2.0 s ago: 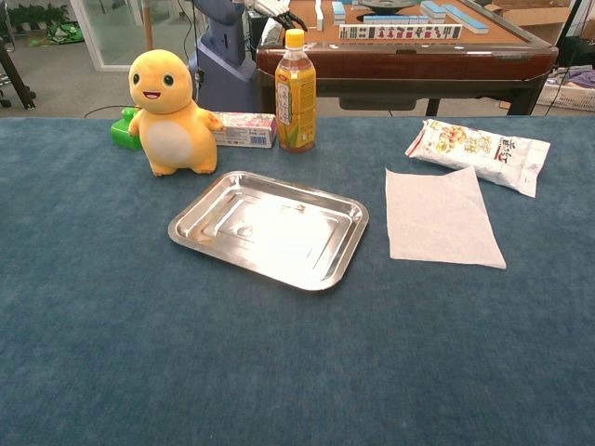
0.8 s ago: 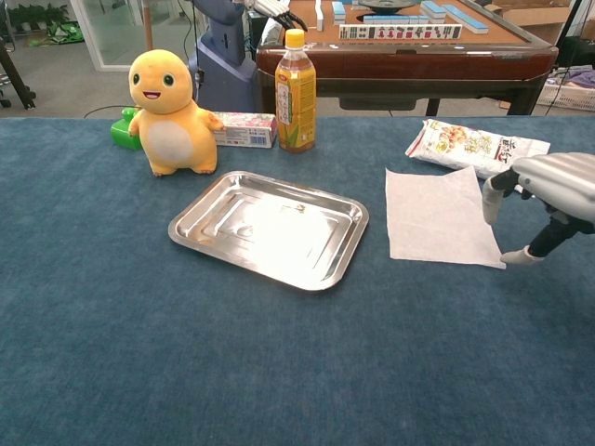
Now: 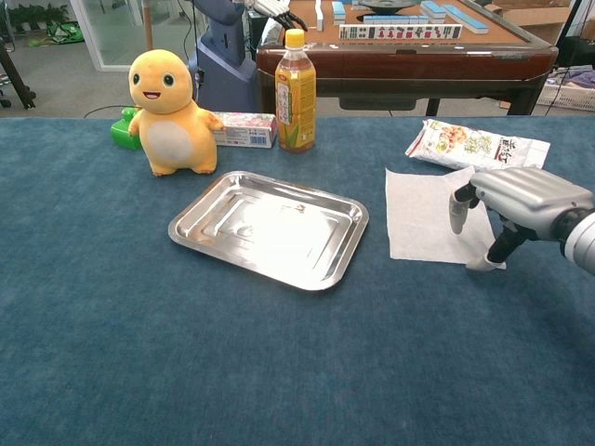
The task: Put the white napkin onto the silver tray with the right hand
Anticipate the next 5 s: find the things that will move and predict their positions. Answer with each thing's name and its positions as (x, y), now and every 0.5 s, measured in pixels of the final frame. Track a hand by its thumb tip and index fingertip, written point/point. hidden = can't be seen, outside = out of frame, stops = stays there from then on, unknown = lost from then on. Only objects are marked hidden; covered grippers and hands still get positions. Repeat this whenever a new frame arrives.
white napkin: (440, 217) (440, 217) (439, 216) (435, 205) (430, 193) (428, 186) (405, 171) (322, 154) (305, 196) (314, 210) (309, 228)
right robot hand: (467, 266)/(457, 232) (465, 269)/(456, 235) (462, 265)/(456, 235) (460, 248)/(456, 229) (461, 225)/(463, 217) (462, 211)/(469, 206) (429, 158)/(438, 153) (342, 92)/(351, 85) (342, 163)/(349, 155) (362, 216)/(365, 209) (376, 226)/(382, 219)

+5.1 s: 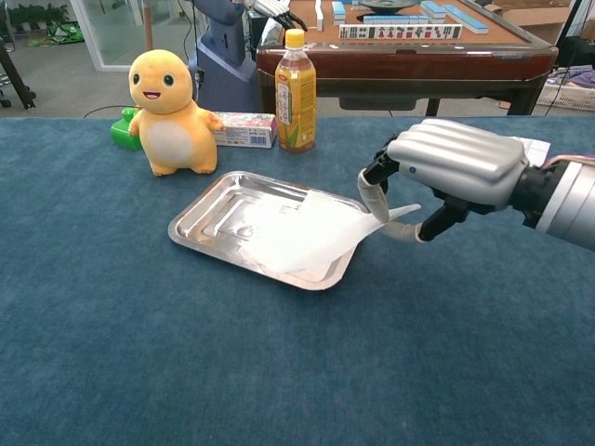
white napkin: (308, 231) (303, 224) (275, 224) (263, 221) (261, 219) (265, 220) (271, 223) stops
right robot hand: (378, 228)/(385, 221) (368, 221)/(373, 215) (339, 219)/(344, 213) (325, 222)/(329, 216) (326, 222)/(329, 214) (334, 224)/(333, 206) (343, 218)/(328, 197) (349, 213)/(317, 183) (377, 195)/(340, 160) (430, 159)/(393, 125) outside

